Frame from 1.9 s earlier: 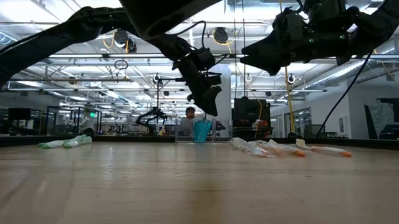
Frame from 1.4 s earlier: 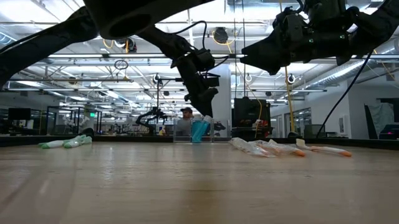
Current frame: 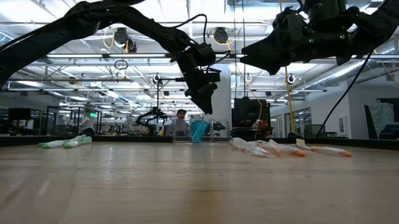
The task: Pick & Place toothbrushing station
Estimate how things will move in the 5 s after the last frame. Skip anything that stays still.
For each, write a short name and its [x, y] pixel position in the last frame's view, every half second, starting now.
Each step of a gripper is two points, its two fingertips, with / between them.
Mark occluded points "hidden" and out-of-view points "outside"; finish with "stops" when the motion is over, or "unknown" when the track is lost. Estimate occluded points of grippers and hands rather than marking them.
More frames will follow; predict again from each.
robot's left gripper: [208, 112]/[211, 113] [207, 115]/[210, 116] [203, 116]/[206, 116] [221, 58]/[222, 53] [239, 16]/[239, 8] outside [147, 16]/[147, 9] [131, 29]/[132, 23] [132, 34]/[133, 28] stops
robot's right gripper: [242, 51]/[240, 59] [242, 50]/[240, 58] [245, 48]/[243, 56] [297, 17]/[284, 35] outside outside outside outside outside outside outside

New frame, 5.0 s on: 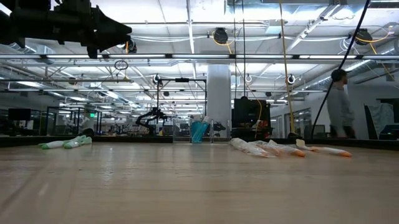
blue mouthwash bottle: hidden hidden hidden hidden [331, 60] [237, 54] [204, 73] [205, 97] [209, 106] [210, 111] [209, 118]
robot's right gripper: outside outside outside outside outside [233, 39]/[232, 41] [215, 65]/[215, 66] [211, 90]/[211, 89] [216, 96]/[215, 96] [218, 102]/[217, 101] [215, 106]/[214, 105]

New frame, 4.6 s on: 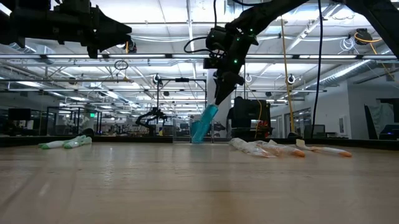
blue mouthwash bottle: [210, 112] [208, 119] [206, 127] stops
orange and white toothbrush: [324, 149] [324, 149] [324, 149] [324, 149] [324, 149] [324, 149] [324, 149] [325, 149] [330, 147] [319, 133] [277, 112]
robot's right gripper: [218, 102]/[217, 101] [216, 107]/[214, 106] [214, 106]/[212, 104] [212, 96]/[212, 95] [230, 63]/[229, 68] [294, 112]/[299, 113] [298, 141]/[305, 141] [308, 158]/[315, 156] [311, 156]/[311, 156] [283, 123]/[284, 123] [256, 94]/[256, 94]

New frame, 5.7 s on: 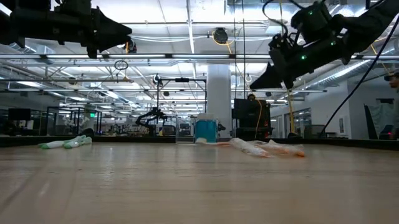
orange and white toothbrush: [229, 144] [228, 144] [228, 144] [225, 130] [218, 96] [212, 62] [208, 45] stops
orange and white toothbrush: [286, 149] [286, 149] [286, 149] [287, 149] [292, 149] [296, 149] stops
plastic-wrapped orange toothbrush: [250, 147] [249, 147] [249, 147] [251, 148] [255, 149] [258, 151] stops
plastic-wrapped orange toothbrush: [275, 148] [275, 149] [276, 149] [278, 149] [284, 149] [289, 150] stops
robot's left gripper: [132, 37]/[133, 30] [135, 48]/[137, 43] [139, 60]/[141, 56] [139, 59]/[142, 55] [140, 58]/[142, 53] [150, 50]/[151, 48] [195, 28]/[197, 23] [202, 25]/[205, 20] [203, 25]/[205, 18] [203, 25]/[205, 18] [216, 30]/[218, 22]
robot's right gripper: [250, 88]/[250, 88] [243, 135]/[245, 133] [249, 168]/[249, 166] [248, 165]/[248, 165] [223, 109]/[223, 109] [206, 48]/[206, 49] [205, 40]/[205, 40] stops

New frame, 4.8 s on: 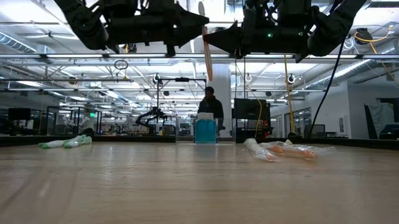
orange and white toothbrush: [206, 41] [206, 44] [206, 44] [206, 44] [197, 64] [188, 84] [181, 108] [180, 115] [179, 115] [178, 117] [178, 118]
robot's left gripper: [208, 28]/[209, 20] [215, 26]/[217, 19] [212, 30]/[214, 23] [211, 25]/[212, 22] [198, 22]/[198, 22] [188, 65]/[188, 65] [186, 97]/[186, 97] [185, 104]/[186, 103] [181, 101]/[186, 98] [180, 74]/[188, 68] [185, 72]/[192, 66]
robot's right gripper: [205, 38]/[205, 38] [205, 40]/[205, 40] [205, 41]/[205, 41] [205, 40]/[205, 40] [205, 51]/[206, 53] [206, 53]/[208, 58] [206, 53]/[208, 58] [206, 53]/[208, 58] [207, 59]/[208, 64] [252, 101]/[258, 102] [285, 144]/[294, 144]

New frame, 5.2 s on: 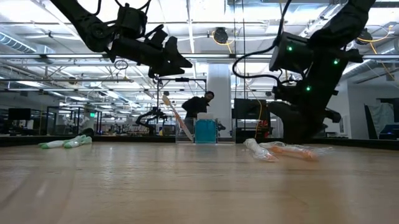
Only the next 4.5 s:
orange and white toothbrush: [299, 150] [286, 130] [272, 110] [258, 85] [246, 51] [246, 51] [242, 53] [227, 53] [199, 62] [187, 70]
robot's left gripper: [186, 71]/[192, 66] [184, 73]/[191, 68] [185, 73]/[192, 67] [202, 54]/[206, 45] [225, 38]/[228, 25] [237, 42]/[242, 29] [240, 35]/[240, 33] [226, 35]/[226, 34] [197, 49]/[197, 48] [186, 60]/[186, 59]
robot's right gripper: [285, 147]/[295, 146] [282, 154]/[290, 154] [268, 145]/[269, 145] [225, 45]/[225, 46] [227, 20]/[227, 21] [226, 21]/[226, 22] [225, 26]/[226, 27] [226, 35]/[228, 38] [237, 39]/[239, 43] [237, 43]/[240, 46]

